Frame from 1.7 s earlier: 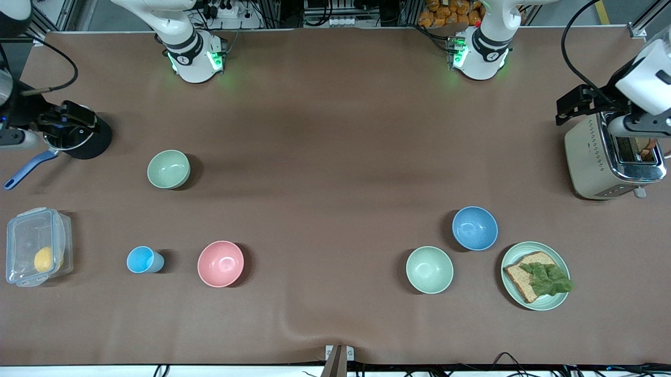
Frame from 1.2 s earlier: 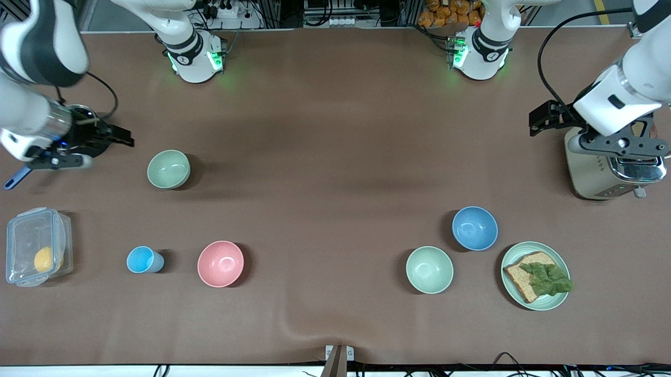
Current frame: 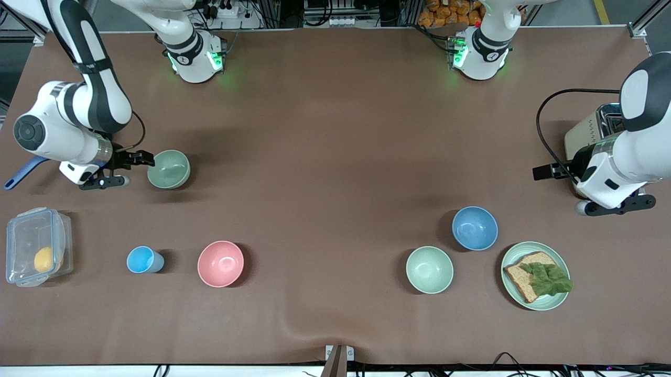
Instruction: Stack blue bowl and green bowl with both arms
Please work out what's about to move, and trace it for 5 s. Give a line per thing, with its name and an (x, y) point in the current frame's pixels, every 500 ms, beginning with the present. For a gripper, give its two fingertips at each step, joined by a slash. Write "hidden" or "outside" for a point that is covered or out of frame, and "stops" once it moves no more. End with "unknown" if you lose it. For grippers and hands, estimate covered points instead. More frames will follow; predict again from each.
green bowl: (169, 170) (169, 170) (169, 169) (175, 163) (219, 156) (282, 154) (321, 161) (330, 168) (331, 170) (328, 170) (324, 173)
robot's left gripper: (535, 176)/(572, 171) (533, 183)/(570, 175) (505, 213)/(538, 208) (458, 217)/(490, 214) (464, 221)/(496, 218) (478, 224)/(510, 219) (483, 223)/(514, 217) stops
robot's right gripper: (130, 167)/(153, 164) (137, 173)/(156, 169) (146, 175)/(155, 173) (153, 167)/(154, 166) (197, 157)/(198, 157) (262, 153)/(263, 153) (304, 157)/(305, 157) (313, 165)/(314, 165) (313, 165)/(314, 165) (294, 172)/(311, 179) (255, 179)/(279, 193)

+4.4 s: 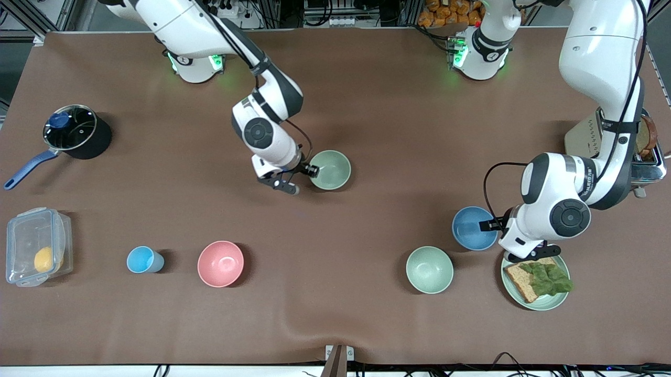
blue bowl: (475, 228) (475, 228) (475, 228) (475, 228) (473, 229) (468, 230) (425, 216) (377, 196) (347, 174) (336, 170) (326, 165)
robot's left gripper: (486, 225)/(516, 219) (486, 225)/(515, 220) (481, 231)/(511, 226) (478, 233)/(504, 228) (487, 233)/(494, 232) (489, 229)/(491, 229) (444, 211)/(446, 211) (394, 191)/(395, 191) (362, 169)/(364, 168) (350, 161)/(352, 160) (344, 161)/(346, 161)
robot's right gripper: (299, 171)/(313, 175) (258, 177)/(282, 191) (269, 180)/(285, 201) (277, 179)/(290, 202) (282, 176)/(293, 198) (287, 173)/(297, 196) (290, 171)/(300, 195) (292, 170)/(301, 194) (294, 171)/(303, 194) (300, 169)/(308, 192) (300, 169)/(308, 192)

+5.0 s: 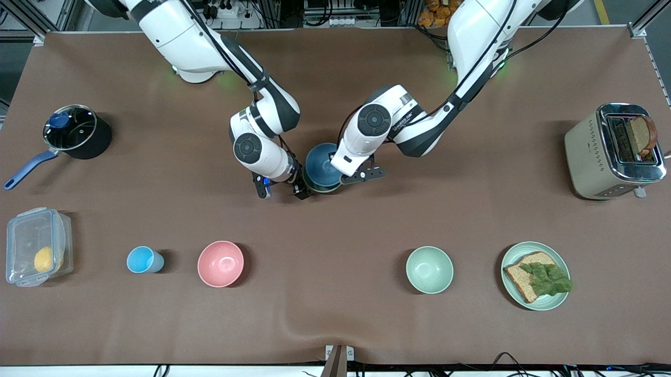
robot's left gripper: (344, 161)/(346, 161) (330, 163)/(352, 160) (350, 183)/(379, 175) (394, 197)/(427, 187) (447, 198)/(484, 190) (505, 162)/(548, 158) (566, 124)/(613, 121) (562, 126)/(609, 124) (545, 124)/(591, 124) stops
robot's right gripper: (300, 169)/(308, 192) (300, 169)/(308, 192) (300, 169)/(308, 192) (300, 169)/(308, 192) (300, 169)/(308, 192) (300, 169)/(308, 192) (299, 168)/(308, 192) (271, 174)/(286, 197) (199, 186)/(221, 208) (122, 197)/(152, 209) (20, 183)/(60, 185)

